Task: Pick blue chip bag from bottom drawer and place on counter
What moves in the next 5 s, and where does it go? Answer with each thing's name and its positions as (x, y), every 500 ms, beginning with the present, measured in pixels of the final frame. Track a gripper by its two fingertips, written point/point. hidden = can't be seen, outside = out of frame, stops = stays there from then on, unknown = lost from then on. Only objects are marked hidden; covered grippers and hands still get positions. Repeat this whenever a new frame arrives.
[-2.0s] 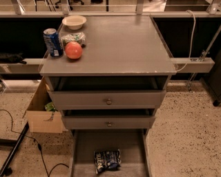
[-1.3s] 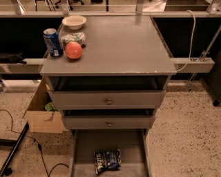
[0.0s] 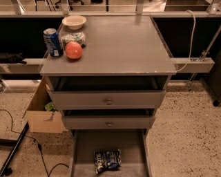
robot gripper with cream fingers: outside outside outside outside outside outside outside outside outside (182, 7)/(220, 0) (156, 8)/(199, 0)

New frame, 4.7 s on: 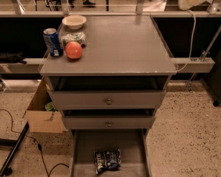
robot gripper with cream fingers: (182, 7)/(220, 0) (144, 8)/(189, 0) (130, 8)/(177, 0) (126, 23)/(174, 14) (120, 71)/(166, 54) (122, 77)/(169, 61) (124, 84)/(171, 67) (123, 87)/(169, 70) (117, 93)/(160, 77) (116, 109)/(157, 94) (121, 133)/(166, 114)

